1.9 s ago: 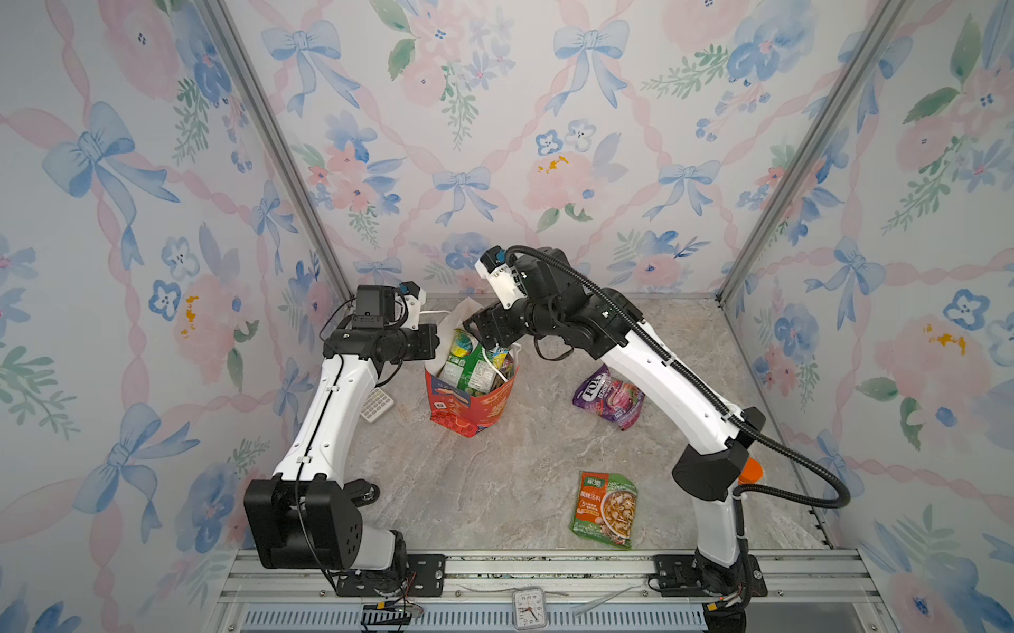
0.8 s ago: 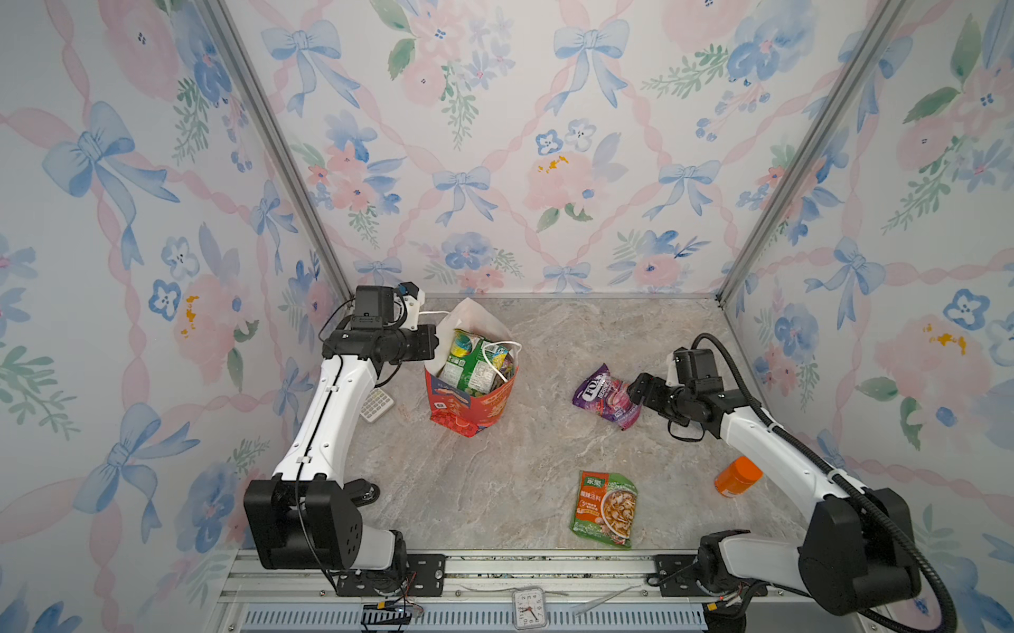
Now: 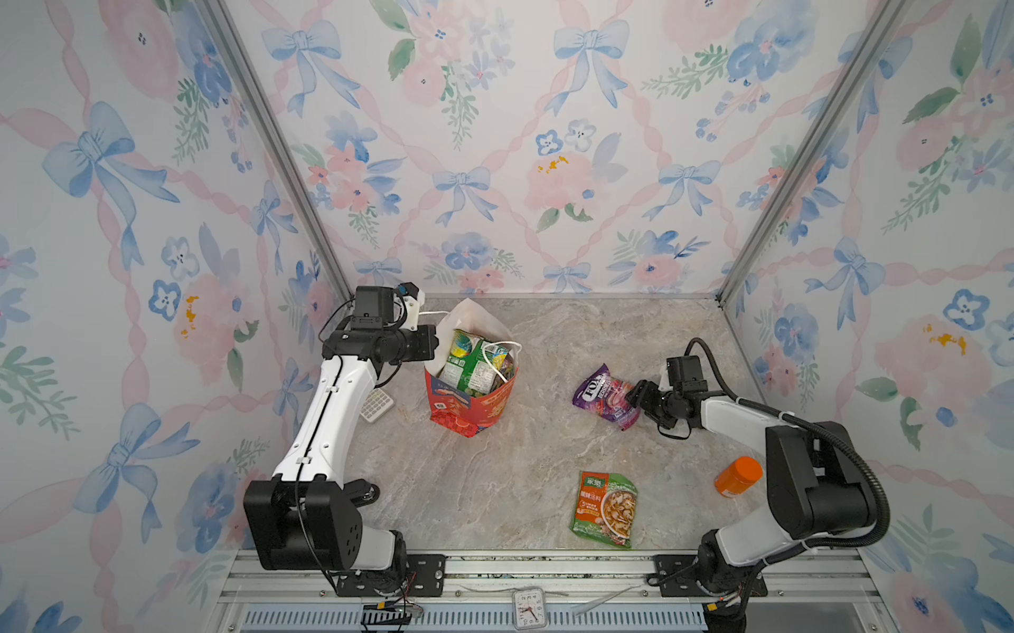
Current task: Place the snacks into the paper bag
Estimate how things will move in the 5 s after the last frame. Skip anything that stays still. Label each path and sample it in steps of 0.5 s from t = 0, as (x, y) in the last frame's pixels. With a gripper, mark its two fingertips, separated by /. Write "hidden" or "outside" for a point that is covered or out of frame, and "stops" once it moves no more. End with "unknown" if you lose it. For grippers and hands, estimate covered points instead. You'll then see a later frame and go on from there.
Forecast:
purple candy packet: (608, 396) (605, 394) (603, 385) (589, 348) (556, 291) (512, 296) (487, 332) (483, 343) (478, 355) (473, 365) (469, 371)
robot's right gripper: (627, 397)/(647, 411) (625, 395)/(634, 403) (627, 388)/(629, 389) (606, 339)/(608, 340) (573, 277)/(576, 277) (527, 279)/(530, 278) (495, 314)/(497, 312) (482, 339)/(486, 336) (478, 329)/(501, 309) (477, 328)/(498, 310) (470, 350)/(486, 336)

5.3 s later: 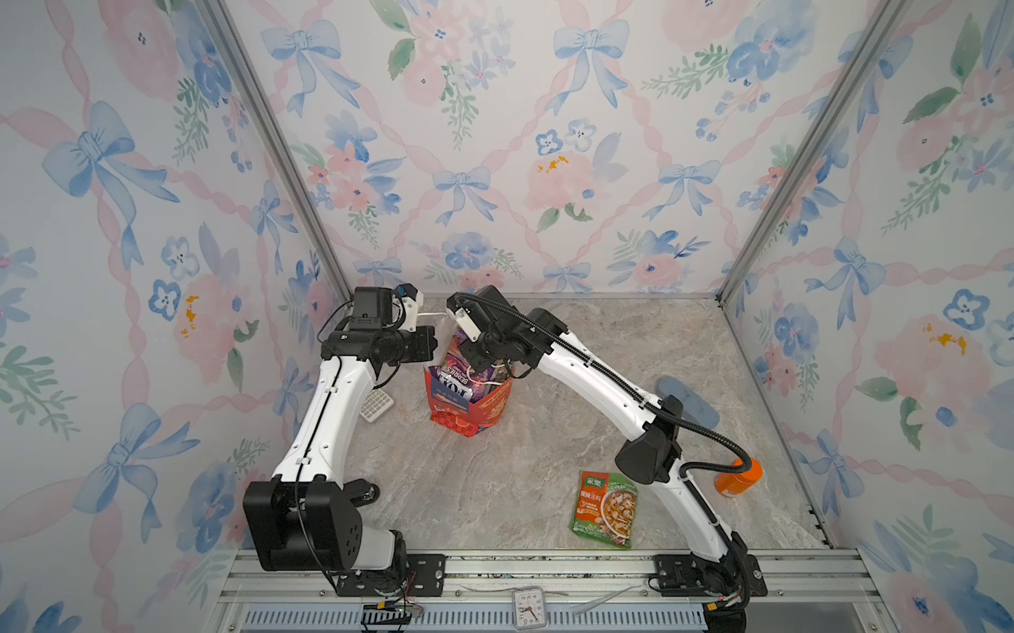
green and orange snack pouch: (604, 508) (604, 508) (604, 508) (604, 508) (604, 508) (601, 508) (590, 502) (578, 455) (565, 392) (542, 316) (508, 286)
robot's right gripper: (464, 353)/(480, 340) (460, 346)/(485, 328) (518, 317)/(556, 300) (601, 435)/(636, 439) (617, 492)/(643, 503) (613, 502)/(634, 515) (612, 501)/(613, 501) (595, 459)/(595, 460) (568, 384)/(569, 384) (552, 310)/(553, 309) (518, 275)/(519, 275)

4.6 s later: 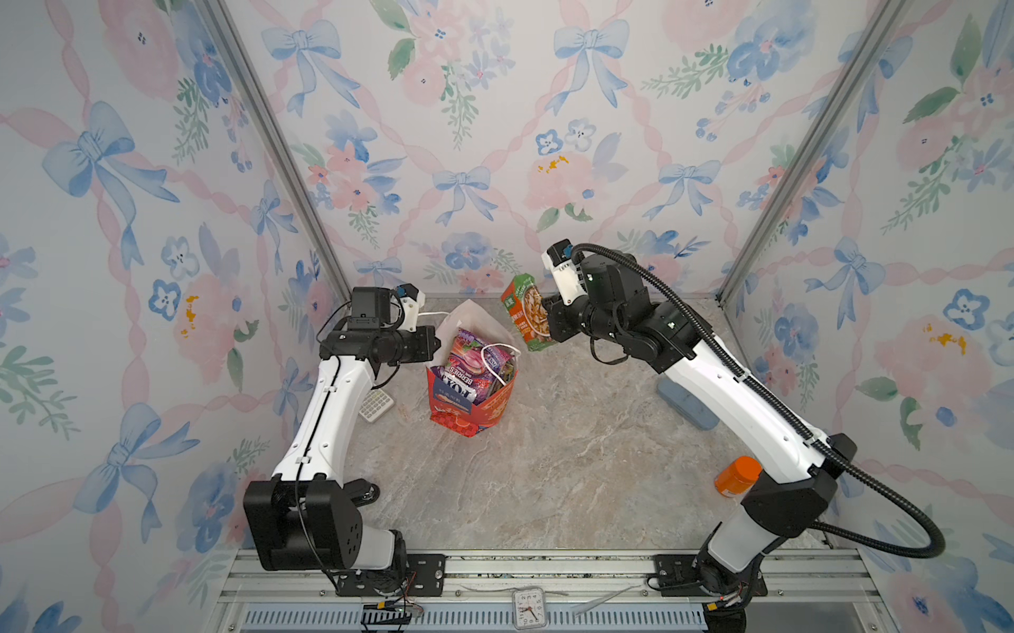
green and orange snack pouch: (529, 312) (502, 280) (492, 304) (492, 316) (497, 316) (489, 324) (481, 336) (477, 346) (476, 350) stops
robot's right gripper: (545, 301)/(546, 301) (512, 275)/(512, 275) (498, 299)/(499, 299) (505, 306)/(505, 305) (512, 300)/(512, 300) (510, 300)/(511, 300) (479, 329)/(480, 329) (458, 362)/(469, 350) (458, 352)/(473, 336) stops

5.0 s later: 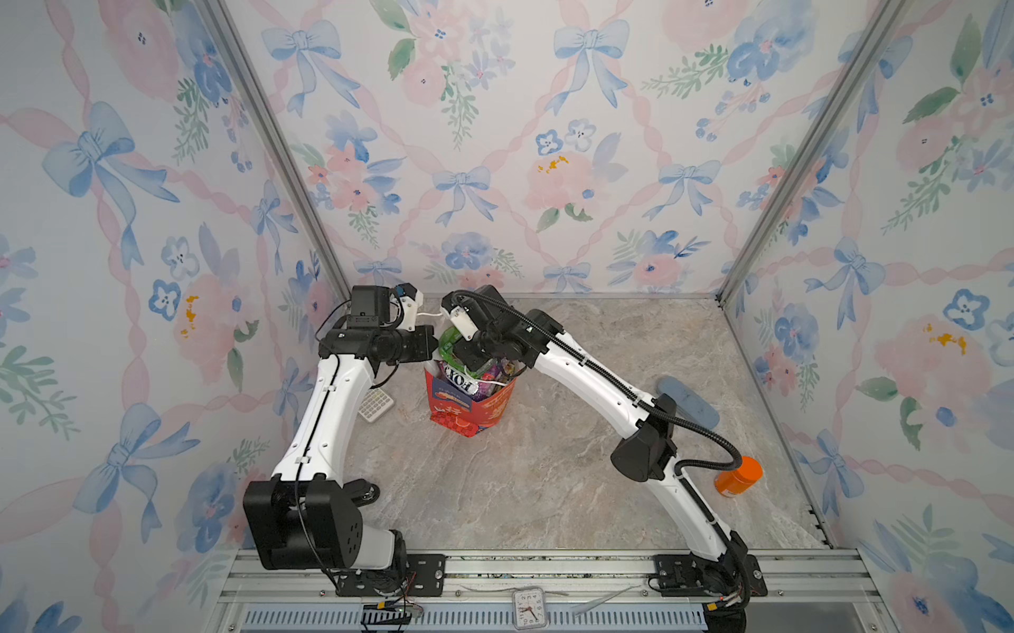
red paper bag: (471, 373) (475, 377) (480, 378) (480, 378) (480, 378) (479, 375) (482, 366) (491, 385) (502, 379) stops
purple candy packet: (466, 377) (471, 385) (474, 399) (474, 399) (474, 399) (472, 397) (473, 392) (483, 404) (496, 400) stops
green and orange snack pouch: (469, 353) (474, 358) (483, 364) (483, 364) (483, 364) (480, 364) (477, 361) (486, 375) (502, 373) stops
robot's left gripper: (437, 343)/(438, 343) (430, 329)/(441, 328) (435, 329)/(438, 328) (437, 329)/(438, 329) (439, 328)/(440, 328) (442, 325)/(443, 325) (460, 311)/(460, 311) (469, 315)/(470, 315) (473, 319)/(474, 318) (461, 321)/(491, 317) (465, 313)/(495, 312)
robot's right gripper: (456, 352)/(469, 342) (454, 348)/(474, 333) (479, 305)/(507, 288) (529, 366)/(552, 359) (523, 363)/(535, 360) (519, 360)/(520, 360) (508, 335)/(509, 335) (528, 354)/(529, 354) (544, 349)/(545, 349) (538, 342)/(540, 342) (540, 340)/(540, 340)

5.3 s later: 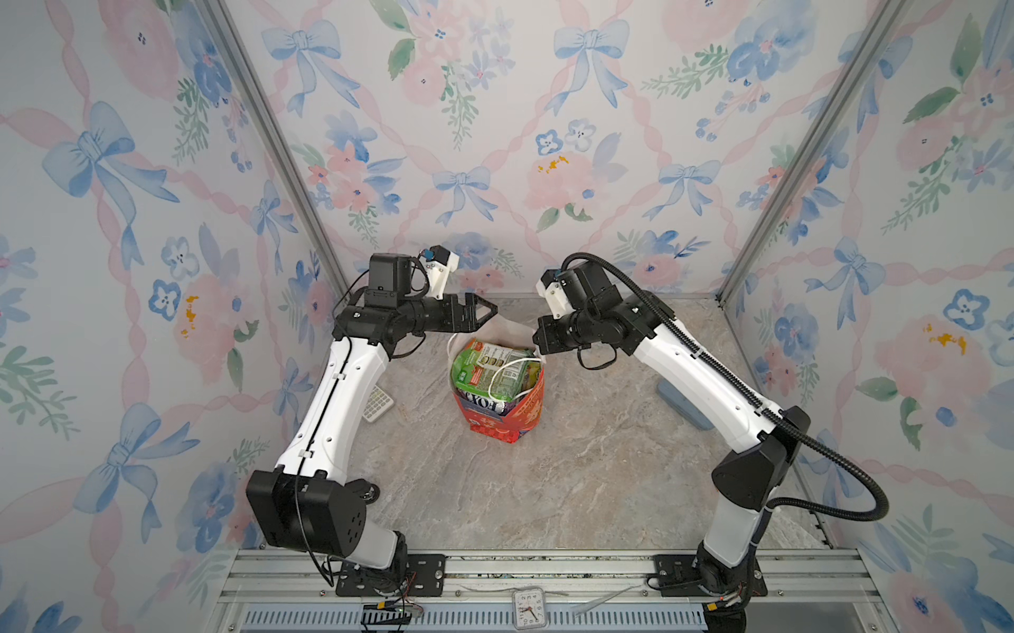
red paper bag: (499, 381) (510, 378) (510, 377) (522, 382) (528, 385) (528, 385) (528, 385) (528, 385) (524, 382) (515, 379) (512, 377)
purple candy packet: (488, 397) (505, 396) (505, 396) (524, 413) (534, 423) (534, 423) (534, 423) (534, 423) (526, 415) hidden hidden
green and orange snack pouch: (493, 370) (509, 370) (507, 370) (527, 385) (537, 392) (537, 392) (537, 392) (537, 392) (531, 388) (518, 376) (514, 369)
robot's left gripper: (467, 310)/(496, 309) (468, 306)/(497, 306) (457, 284)/(489, 287) (417, 289)/(454, 288) (404, 298)/(441, 291) (404, 327)/(439, 318) (403, 342)/(437, 332) (403, 345)/(437, 335) (403, 345)/(437, 334) (406, 351)/(439, 340) (426, 385)/(455, 379)
robot's right gripper: (536, 338)/(536, 338) (544, 341)/(544, 340) (547, 337)/(547, 337) (536, 325)/(555, 325) (560, 334)/(584, 335) (600, 369)/(637, 367) (591, 381)/(618, 382) (569, 416)/(586, 417) (565, 418)/(566, 418) (546, 388)/(547, 388) (546, 383)/(546, 383)

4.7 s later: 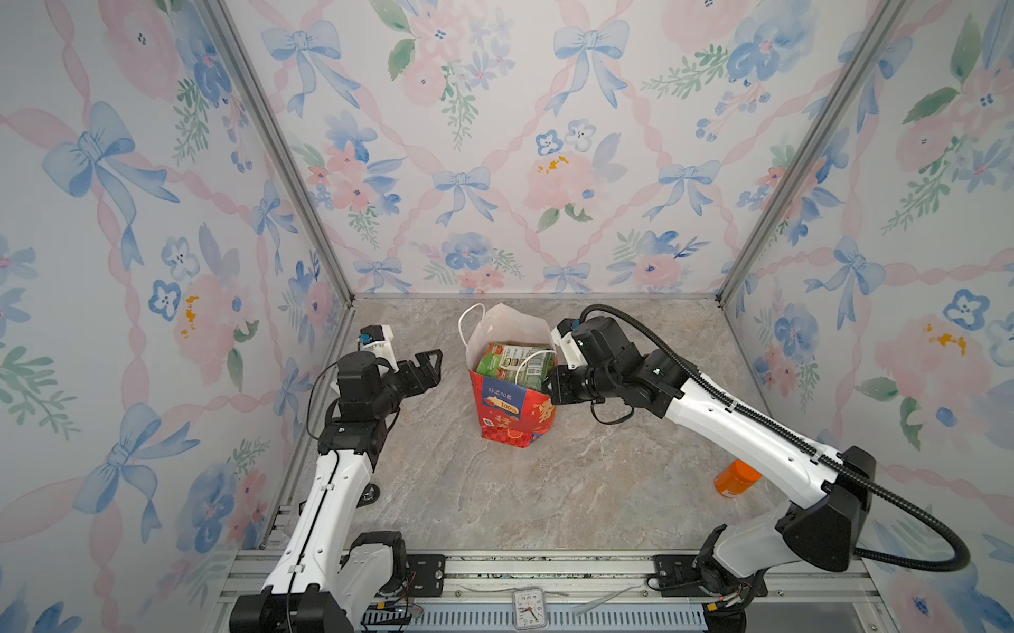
robot's left gripper: (409, 363)/(440, 353) (428, 383)/(459, 378) (453, 347)/(484, 344) (484, 349)/(485, 349) (484, 346)/(484, 346) (483, 338)/(483, 338) (486, 329)/(486, 329) (492, 342)/(497, 342) (476, 331)/(511, 332) (454, 324)/(493, 328) (435, 329)/(476, 330)
robot's right gripper: (543, 387)/(544, 387) (546, 382)/(546, 382) (547, 382)/(548, 382) (545, 377)/(546, 377) (539, 369)/(540, 369) (529, 361)/(530, 361) (530, 359)/(530, 359) (533, 375)/(536, 374) (526, 369)/(540, 366) (522, 368)/(547, 362) (526, 362)/(553, 355)

